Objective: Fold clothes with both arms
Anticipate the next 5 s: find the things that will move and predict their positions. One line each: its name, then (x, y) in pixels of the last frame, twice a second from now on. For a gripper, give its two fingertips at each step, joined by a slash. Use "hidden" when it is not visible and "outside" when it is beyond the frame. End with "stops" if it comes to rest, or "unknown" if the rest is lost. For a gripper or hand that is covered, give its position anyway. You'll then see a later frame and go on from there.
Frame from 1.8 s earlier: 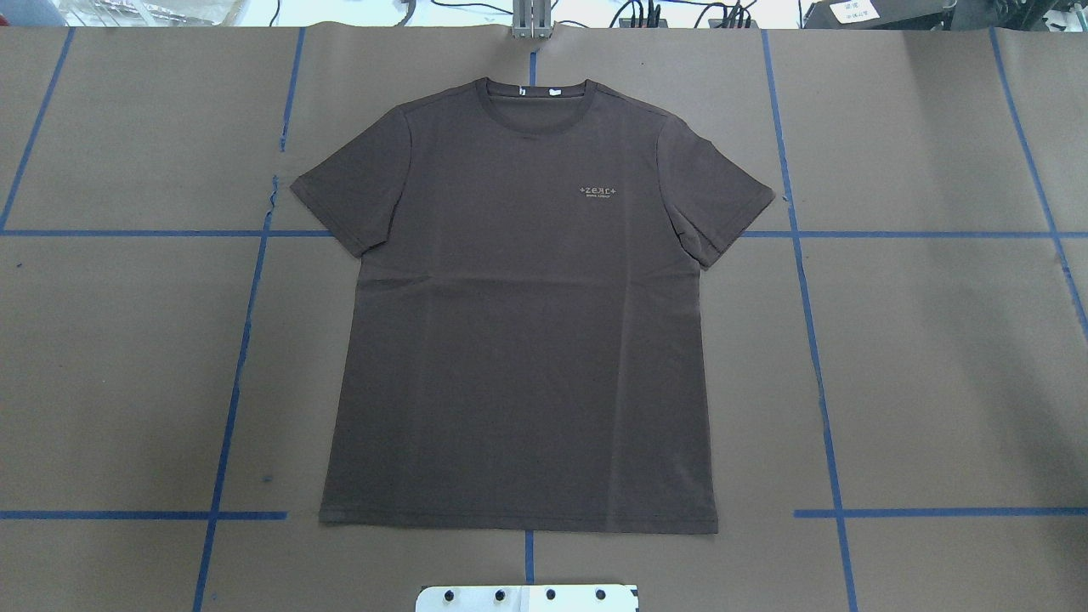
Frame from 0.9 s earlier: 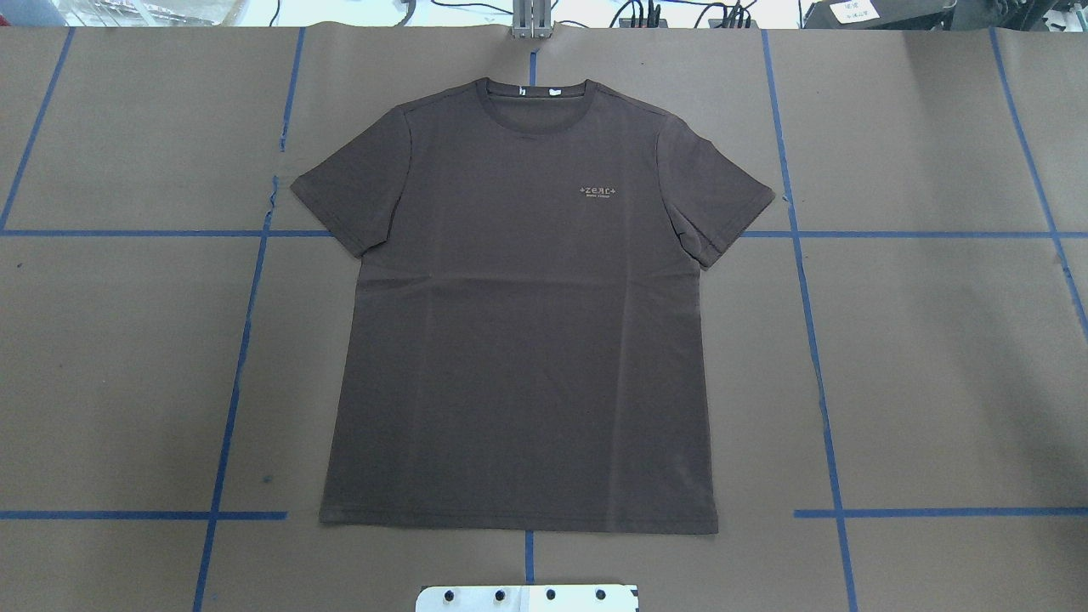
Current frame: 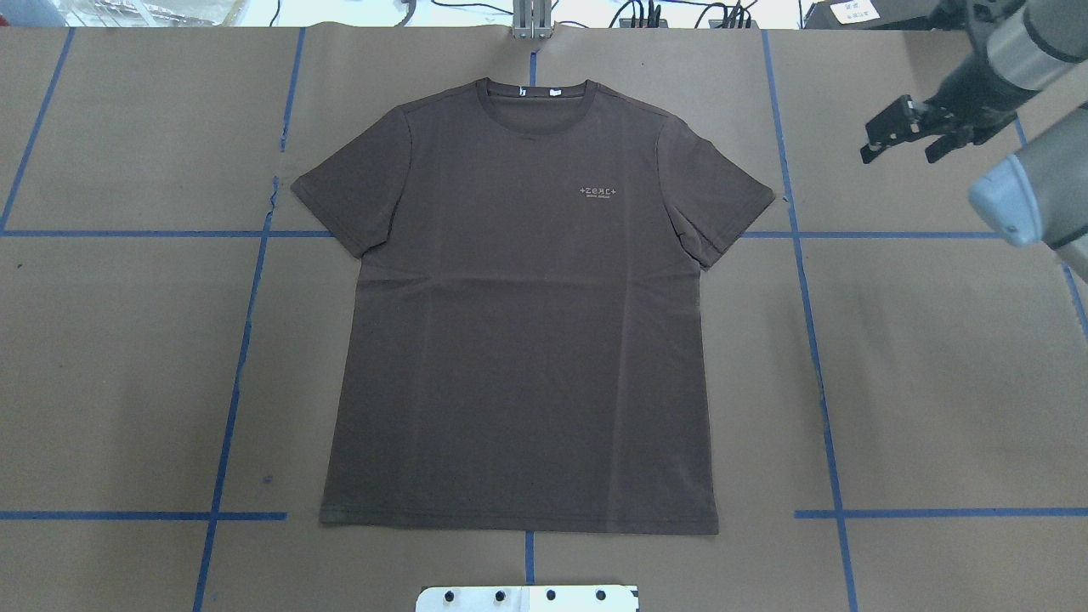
robot's left gripper: outside outside outside outside outside outside outside outside outside/(41, 170) (172, 148)/(234, 144) (238, 151)/(294, 146)
robot's right gripper: (866, 160)/(926, 159) (755, 134)/(810, 151) (738, 170)/(785, 184) (742, 188)/(783, 199) (744, 191)/(772, 199) (744, 193)/(745, 193) (666, 172)/(667, 172) (619, 163)/(623, 165) (614, 158)/(658, 174) (713, 177)/(770, 200) (747, 199)/(805, 224)

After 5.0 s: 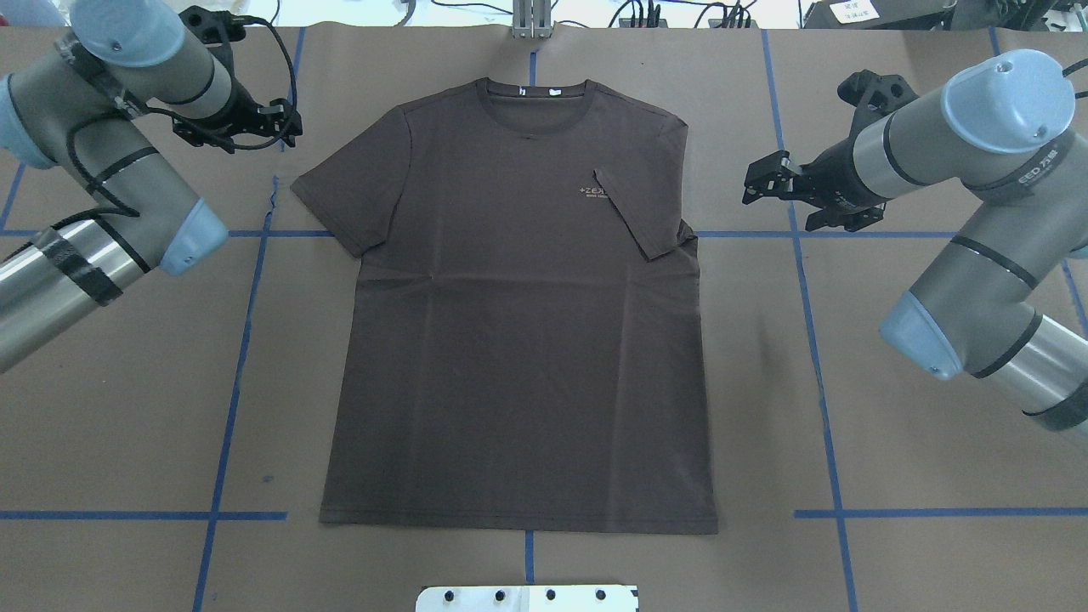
robot's left gripper: (234, 150)/(291, 145) (276, 175)/(321, 170) (284, 184)/(323, 180) (286, 188)/(317, 185) (291, 188)/(311, 186) (319, 176)/(320, 175) (378, 160)/(379, 160) (402, 162)/(403, 162) (416, 156)/(426, 154) (412, 195)/(455, 183) (394, 223)/(439, 211)
robot's right gripper: (747, 199)/(804, 223) (751, 201)/(809, 225) (750, 203)/(808, 227) (750, 203)/(808, 227) (750, 203)/(808, 227) (751, 203)/(809, 227) (751, 204)/(809, 229) (757, 213)/(815, 237) (757, 214)/(815, 238) (734, 234)/(794, 258) (657, 381)/(716, 410)

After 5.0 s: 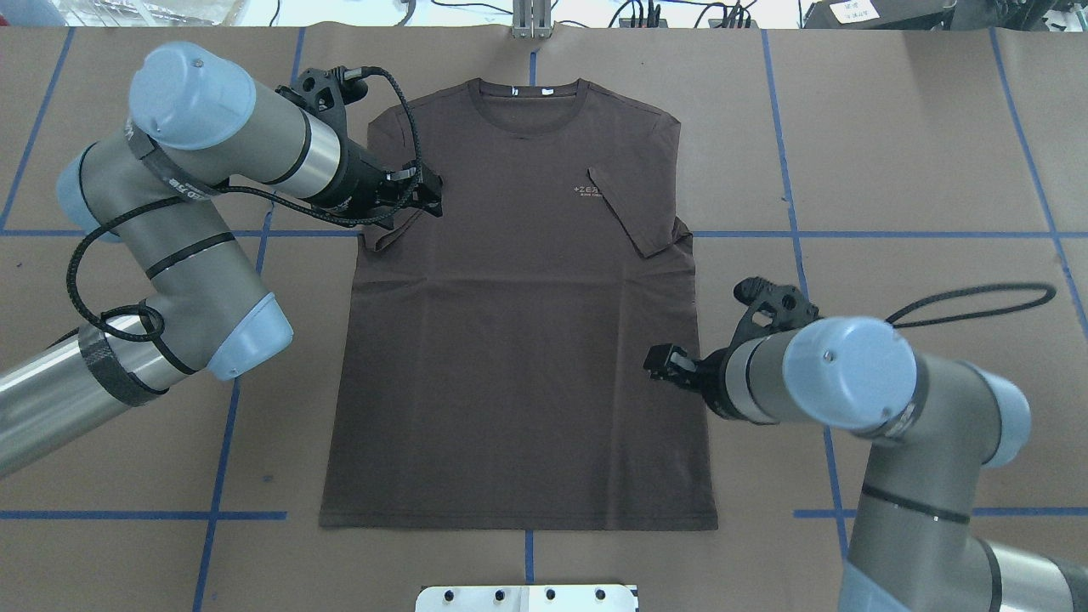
robot's left gripper: (395, 223)/(439, 211) (392, 226)/(437, 214) (392, 225)/(437, 212) (392, 224)/(437, 212) (391, 225)/(435, 213) (387, 243)/(434, 231) (360, 368)/(408, 348) (324, 461)/(373, 440) (316, 488)/(364, 468) (317, 508)/(358, 491) (321, 525)/(360, 511)
robot's right gripper: (660, 372)/(720, 401) (650, 480)/(704, 511) (668, 508)/(715, 535) (685, 510)/(728, 536) (703, 518)/(716, 525) (705, 520)/(707, 521) (700, 511)/(701, 511) stops

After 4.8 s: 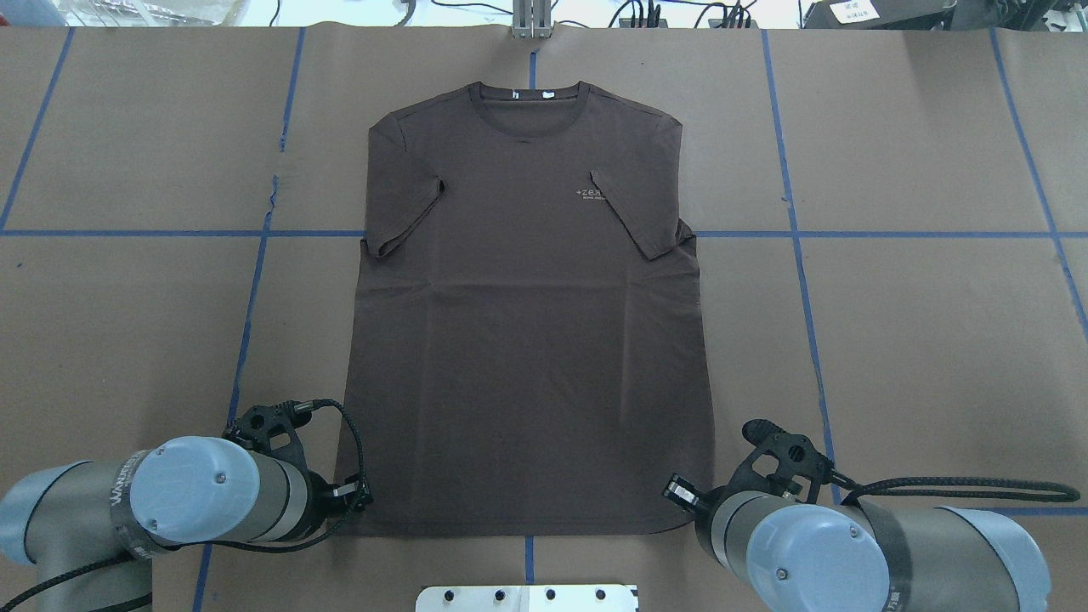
dark brown T-shirt: (525, 321) (522, 334) (518, 347) (515, 347) (515, 306) (512, 245) (510, 230) (507, 224) stops
robot's left gripper: (319, 521)/(360, 505) (331, 527)/(352, 519) (333, 551)/(335, 550) (343, 527)/(345, 526) (355, 325)/(357, 324) (329, 189)/(330, 189) (345, 152)/(346, 151) (343, 147)/(346, 146) (343, 163)/(366, 153) (347, 188)/(371, 179) (343, 173)/(368, 164)
robot's right gripper: (699, 508)/(701, 508) (700, 507)/(702, 508) (698, 525)/(700, 526) (698, 491)/(700, 492) (682, 324)/(684, 325) (683, 202)/(685, 203) (666, 159)/(667, 160) (664, 154)/(667, 155) (652, 175)/(692, 198) (649, 250)/(689, 281) (653, 289)/(693, 320)

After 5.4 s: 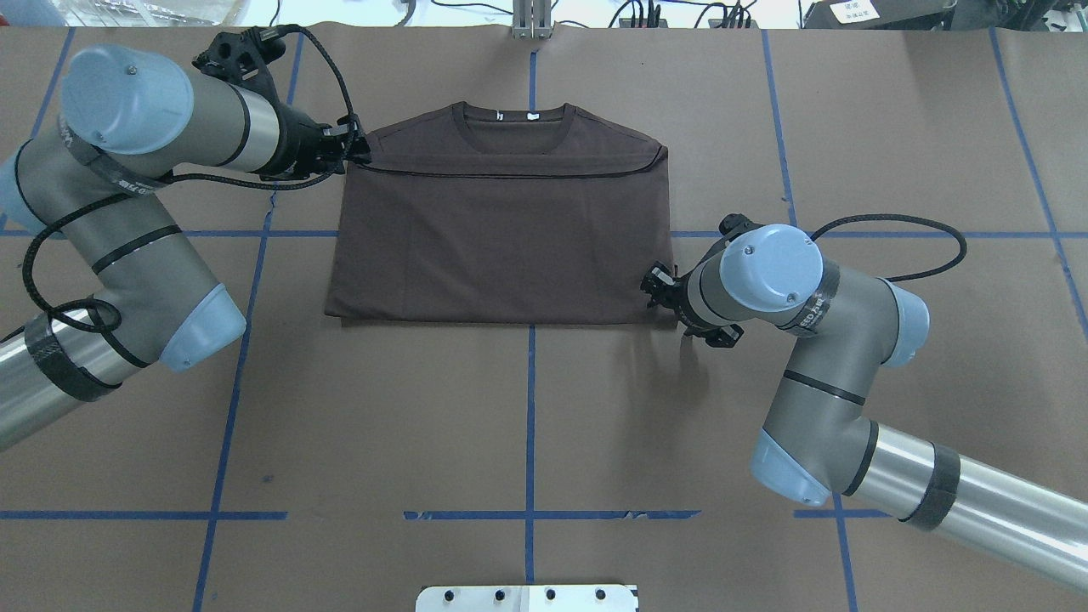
dark brown T-shirt: (505, 223) (505, 223) (565, 327) (625, 432) (631, 453) (632, 459) (632, 459) (632, 459) (633, 459) (621, 449) (577, 401)
robot's left gripper: (344, 167)/(368, 157) (341, 164)/(365, 154) (344, 161)/(368, 151) (349, 162)/(374, 151) (364, 244)/(391, 227) (401, 416)/(432, 399) (410, 456)/(441, 439) (414, 452)/(444, 436) (420, 443)/(442, 432) (415, 418)/(416, 417) (397, 286)/(398, 285)
robot's right gripper: (654, 301)/(691, 331) (665, 316)/(667, 317) (688, 377)/(689, 378) outside (721, 600)/outside (713, 374)/(773, 424) (724, 349)/(781, 399) (729, 351)/(785, 401) (728, 354)/(785, 403) (723, 354)/(779, 402) (716, 348)/(772, 397)

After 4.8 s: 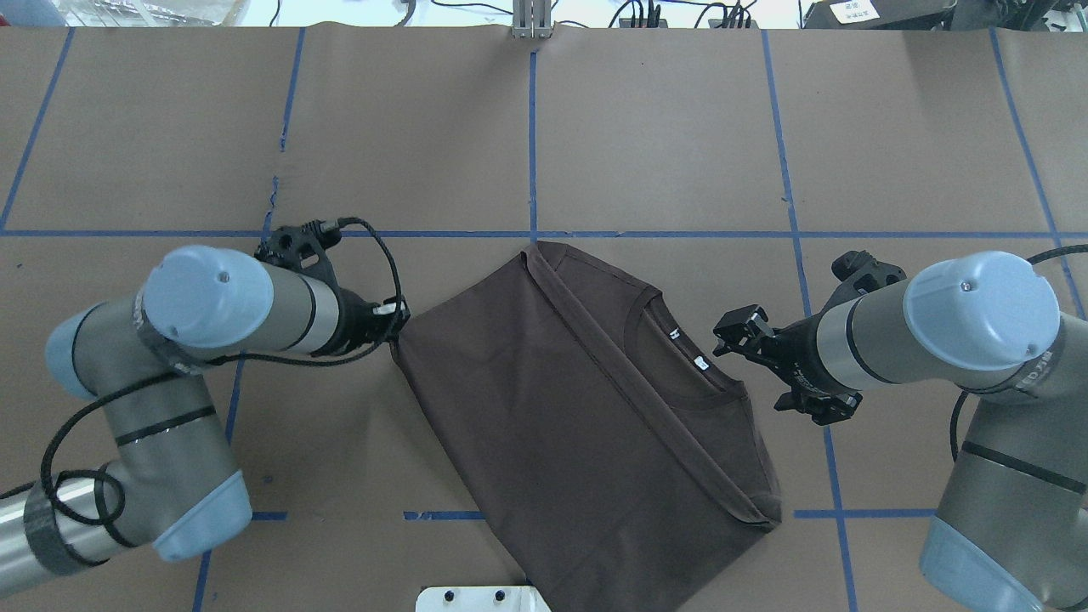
dark brown T-shirt: (588, 425) (555, 355) (534, 314) (524, 294) stops
robot's left gripper: (394, 341)/(395, 341) (421, 193)/(423, 192) (429, 131)/(431, 131) (425, 123)/(440, 117) (389, 158)/(412, 148) (382, 163)/(405, 153) (378, 166)/(401, 156) (374, 168)/(397, 158) stops
robot's right gripper: (720, 352)/(777, 400) (703, 337)/(759, 386) (669, 320)/(723, 368) (636, 313)/(689, 359) (579, 355)/(642, 379) (560, 396)/(625, 410) (556, 411)/(622, 413) (575, 430)/(640, 423) (601, 433)/(665, 420) (679, 429)/(742, 409) (617, 404)/(683, 401)

